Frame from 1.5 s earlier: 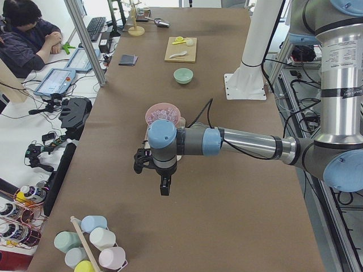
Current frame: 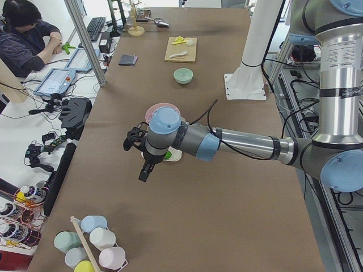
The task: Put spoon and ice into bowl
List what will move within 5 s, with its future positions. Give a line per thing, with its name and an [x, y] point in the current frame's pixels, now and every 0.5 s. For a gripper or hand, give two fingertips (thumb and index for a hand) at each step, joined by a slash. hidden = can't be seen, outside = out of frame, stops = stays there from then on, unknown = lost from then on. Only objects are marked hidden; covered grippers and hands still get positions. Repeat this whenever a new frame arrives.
robot's left gripper: [144, 178]/[154, 160] [134, 172]/[146, 155] [132, 153]/[144, 139] [142, 130]/[152, 116] [152, 117]/[160, 105] [160, 116]/[166, 105] [163, 115]/[167, 107] [162, 116]/[165, 110] stops
robot's right gripper: [183, 5]/outside [178, 3]/outside [176, 5]/outside [174, 15]/[171, 10] [173, 27]/[172, 22] [174, 34]/[173, 28] stops

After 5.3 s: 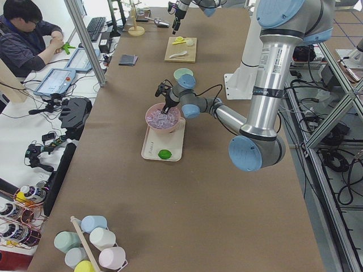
clear ice cube: [163, 114] [163, 108] [165, 100] [169, 89] [176, 84] [183, 79] [185, 78] [184, 79] hidden hidden hidden
robot's left gripper: [162, 113]/[164, 110] [162, 110]/[164, 107] [163, 100]/[165, 96] [169, 85]/[170, 81] [181, 77]/[181, 74] [183, 77]/[183, 73] [183, 76]/[183, 73] [183, 76]/[185, 69] [180, 71]/[183, 59] [164, 89]/[169, 78] [141, 132]/[152, 120]
robot's right gripper: [174, 34]/[173, 29] [174, 34]/[173, 29] [174, 35]/[173, 29] [174, 35]/[173, 29] [174, 36]/[174, 30] [175, 37]/[174, 31] [175, 37]/[174, 31] [175, 37]/[174, 31] [175, 39]/[174, 33] [175, 41]/[174, 35] [175, 43]/[174, 37]

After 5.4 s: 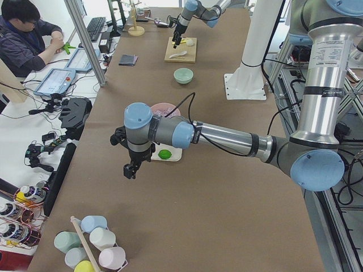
white spoon: [179, 54] [179, 54] [179, 54] [179, 54] [179, 54] [179, 54] [179, 54] [179, 54] [182, 61] [182, 69] [181, 72]
robot's left gripper: [134, 177]/[148, 162] [137, 189]/[151, 172] stops
robot's right gripper: [174, 49]/[173, 42] [176, 51]/[172, 44] [176, 54]/[172, 48] [175, 57]/[172, 51] [176, 58]/[173, 53] [175, 57]/[174, 54] [174, 57]/[174, 55] [175, 56]/[176, 55] [179, 61]/[180, 61] [177, 67]/[179, 67] [175, 70]/[177, 69]

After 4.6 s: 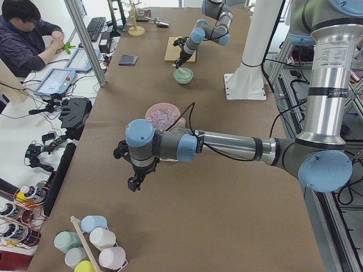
human hand on the left: [60, 39]/[63, 41] [60, 39]/[63, 41] [49, 31]/[53, 32] [33, 18]/[36, 17] [30, 19]/[31, 17] [29, 20]/[27, 17] [27, 22]/[24, 17] stops
robot's left gripper: [138, 188]/[153, 172] [139, 188]/[153, 172] [141, 189]/[155, 172] [154, 204]/[166, 186] [159, 200]/[167, 180] [159, 196]/[167, 176] [160, 197]/[167, 177] [160, 197]/[167, 177] stops
robot's right gripper: [177, 68]/[178, 67] [175, 70]/[176, 69] [172, 67]/[177, 64] [168, 59]/[173, 53] [165, 43]/[167, 35] [167, 21]/[166, 15] [176, 7]/[173, 2] [182, 8]/[180, 3] stops

